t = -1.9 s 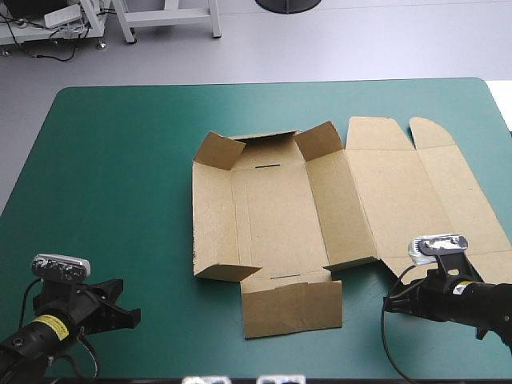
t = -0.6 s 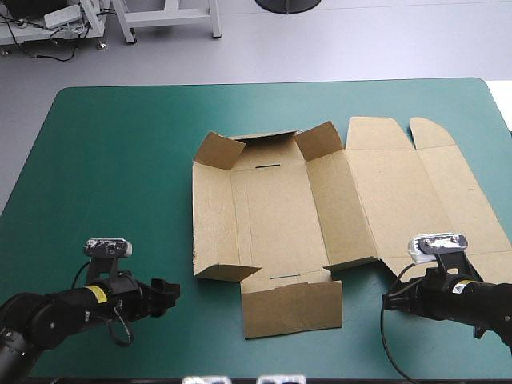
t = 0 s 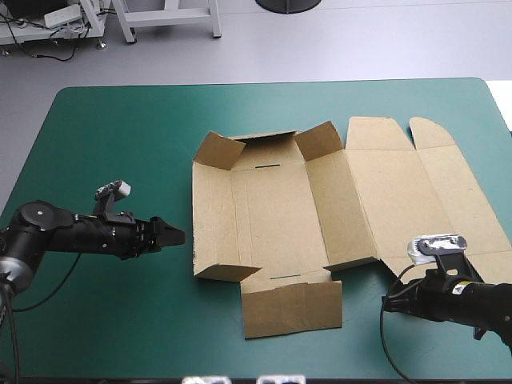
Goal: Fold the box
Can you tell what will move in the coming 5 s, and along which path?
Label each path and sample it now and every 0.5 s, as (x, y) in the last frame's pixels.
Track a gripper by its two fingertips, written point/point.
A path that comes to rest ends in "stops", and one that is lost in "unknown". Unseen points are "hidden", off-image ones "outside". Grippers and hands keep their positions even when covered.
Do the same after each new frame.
brown cardboard box: (342, 220) (342, 220) (342, 220) (342, 220) (343, 220) (339, 221) (306, 226) (271, 223) (270, 228) (263, 240) (256, 251)
left gripper: (179, 240)/(185, 236) (185, 243)/(195, 237) (188, 247)/(203, 240) (203, 251)/(221, 244) (210, 251)/(222, 246) (209, 251)/(215, 248) (172, 244)/(177, 242) (138, 207)/(143, 209) (152, 181)/(157, 185) (162, 191)/(167, 196) (173, 200)/(177, 207)
right gripper: (388, 305)/(406, 285) (388, 305)/(406, 285) (388, 305)/(406, 285) (388, 305)/(406, 285) (388, 305)/(406, 285) (388, 305)/(406, 285) (388, 305)/(406, 285) (388, 305)/(406, 285) (386, 305)/(404, 285) (385, 291)/(401, 272) (383, 278)/(398, 258)

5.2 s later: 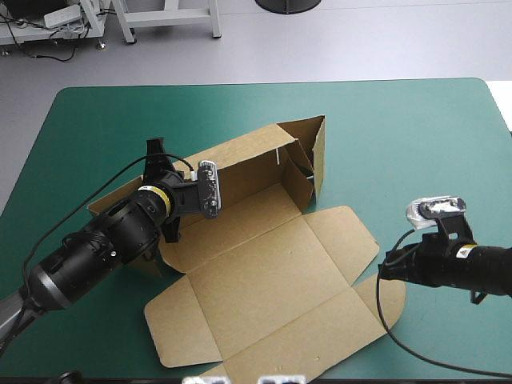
right gripper: (382, 272)/(397, 253) (350, 218)/(368, 202) (317, 164)/(339, 150) (285, 112)/(310, 101) (286, 125)/(311, 116) (288, 138)/(311, 130) (290, 153)/(312, 146) (300, 184)/(313, 168) (303, 204)/(303, 172) (303, 212)/(296, 181) (287, 210)/(278, 186)

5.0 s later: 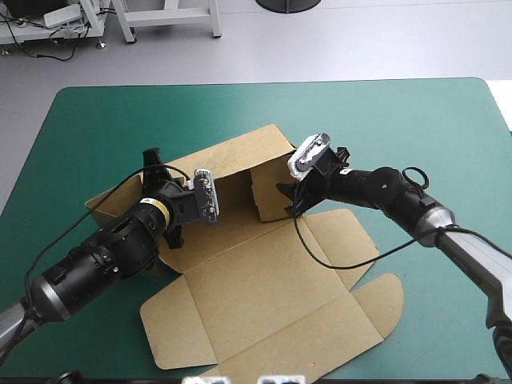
brown cardboard box: (248, 258) (248, 258) (243, 259) (242, 259) (243, 259) (267, 261) (287, 259) (298, 265) (302, 270) (297, 267) (294, 264)
left gripper: (176, 211)/(180, 219) (176, 210)/(180, 218) (171, 208)/(177, 220) (177, 206)/(192, 238) (179, 199)/(205, 252) (125, 146)/(172, 205) (52, 100)/(87, 131) (90, 141)/(98, 144) (91, 139)/(100, 142) stops
right gripper: (286, 210)/(277, 186) (272, 204)/(273, 178) (270, 201)/(284, 182) (269, 200)/(281, 184) (270, 198)/(281, 187) (300, 191)/(307, 188) (334, 184)/(342, 181) (347, 182)/(354, 180) (331, 183)/(339, 182) (326, 187)/(344, 183) (321, 190)/(359, 177)

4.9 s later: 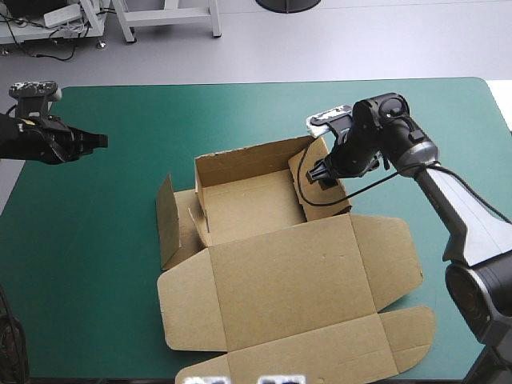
brown cardboard box: (294, 264) (294, 264) (303, 254) (326, 191) (325, 188) (318, 200) (326, 201) (330, 205) (317, 221) (308, 225) (298, 228)
left gripper: (93, 142)/(102, 144) (94, 142)/(103, 145) (95, 144)/(104, 146) (137, 167)/(139, 170) (166, 171)/(167, 174) (191, 169)/(192, 173) (210, 162)/(211, 165) (207, 155)/(207, 158) (211, 152)/(212, 156) (208, 156)/(211, 156) (204, 160)/(210, 154)
right gripper: (322, 189)/(362, 174) (318, 194)/(348, 184) (331, 177)/(341, 173) (385, 121)/(393, 119) (392, 117)/(399, 115) (385, 125)/(393, 123) (389, 129)/(396, 127) (386, 131)/(394, 129) (360, 142)/(368, 140) (349, 144)/(356, 143) (338, 146)/(345, 145)

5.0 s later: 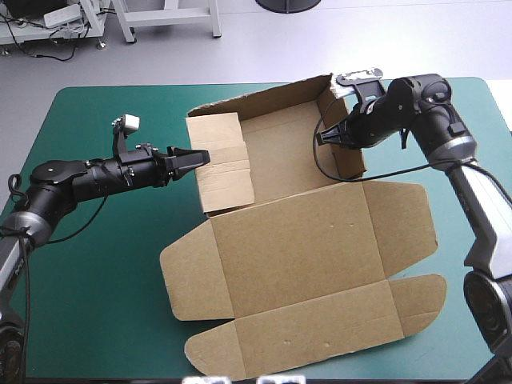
brown cardboard box: (300, 228) (280, 228) (276, 231) (275, 230) (260, 221) (252, 226) (252, 248) (253, 260) stops
left gripper: (206, 159)/(210, 155) (190, 165)/(208, 151) (185, 169)/(203, 163) (185, 162)/(192, 161) (179, 150)/(185, 150) (179, 150)/(186, 150) (188, 165)/(195, 166) (191, 174)/(204, 176) (187, 177)/(212, 181) (184, 180)/(221, 187) (176, 172)/(214, 178)
right gripper: (339, 146)/(346, 145) (323, 148)/(330, 146) (319, 151)/(326, 149) (324, 153)/(332, 151) (320, 153)/(327, 152) (317, 161)/(324, 160) (317, 176)/(325, 175) (314, 186)/(327, 184) (308, 190)/(330, 185) (302, 195)/(334, 187) (305, 191)/(337, 184)

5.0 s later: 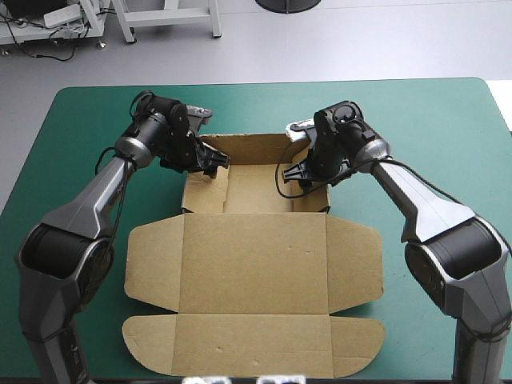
brown cardboard box: (254, 261) (254, 261) (254, 261) (254, 261) (256, 260) (310, 241) (384, 210) (399, 209) (414, 208) (427, 207) (427, 207)
left gripper: (175, 171)/(214, 178) (191, 137)/(210, 158) (173, 204)/(182, 246) (159, 218)/(170, 270) (157, 218)/(168, 272) (158, 218)/(169, 271) (158, 219)/(169, 272) (158, 222)/(169, 274) (159, 225)/(170, 276) (159, 227)/(170, 277) (158, 223)/(170, 274)
right gripper: (305, 191)/(338, 184) (303, 139)/(327, 144) (327, 156)/(355, 152) (306, 178)/(345, 172) (316, 183)/(324, 181) (359, 159)/(366, 158) (459, 153)/(467, 154) (471, 158)/(482, 163) (484, 163)/(498, 173) (494, 168)/(510, 181) outside

